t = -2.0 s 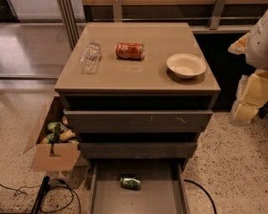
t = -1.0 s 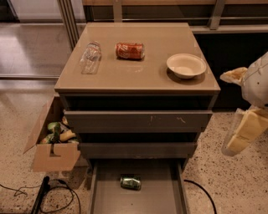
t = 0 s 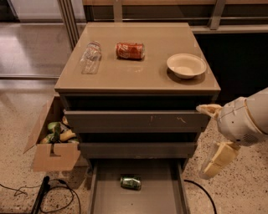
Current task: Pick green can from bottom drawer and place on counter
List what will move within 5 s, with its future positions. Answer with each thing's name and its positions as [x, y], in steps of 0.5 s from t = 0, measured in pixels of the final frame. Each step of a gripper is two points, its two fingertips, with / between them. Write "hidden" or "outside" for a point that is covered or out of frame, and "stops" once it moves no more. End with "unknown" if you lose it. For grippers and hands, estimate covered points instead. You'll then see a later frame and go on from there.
robot gripper: [196, 109]/[204, 176] [184, 130]/[187, 193] [180, 148]/[179, 205] [173, 155]/[171, 205] [170, 155]/[167, 205] [164, 159]/[159, 203] [161, 161]/[153, 201] [161, 161]/[153, 198] [159, 160]/[150, 196] [156, 161]/[147, 196] [154, 164]/[144, 197]

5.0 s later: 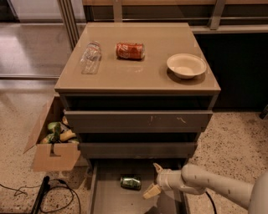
robot gripper: [154, 164]/[144, 197] [150, 166]/[141, 196] [146, 166]/[137, 195] [143, 166]/[135, 194] [142, 167]/[135, 195] [141, 168]/[133, 195] [137, 170]/[130, 193] [135, 173]/[129, 189] stops

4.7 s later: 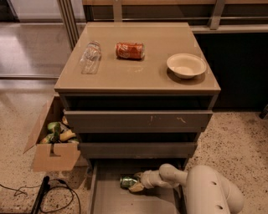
green can: [130, 181] [131, 179] [135, 179] [140, 180] [145, 181] [150, 173] [152, 173] [155, 173] [157, 173] [159, 172] [157, 162]
robot gripper: [134, 175]/[129, 189] [135, 173]/[130, 187] [139, 172]/[134, 187] [144, 173]/[139, 188] [149, 174]/[145, 190] [153, 167]/[150, 182] [155, 166]/[151, 181] [157, 166]/[153, 182] [161, 164]/[156, 184] [163, 163]/[158, 185] [161, 151]/[156, 175]

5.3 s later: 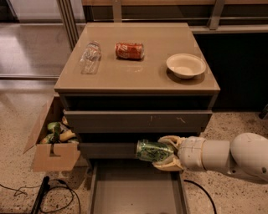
green can: [155, 152] [144, 135] [137, 121] [131, 108] [125, 87] [124, 73] [124, 66] [124, 65] [124, 66] [124, 65] [126, 64]
robot gripper: [158, 141]/[153, 165] [147, 124]/[143, 147] [140, 111]/[135, 134] [136, 97]/[129, 120] [131, 74]/[124, 99] [130, 62]/[124, 85] [129, 56]/[123, 76] [128, 55]/[122, 75] [129, 56]/[123, 75] [129, 55]/[123, 74] [134, 49]/[125, 79]

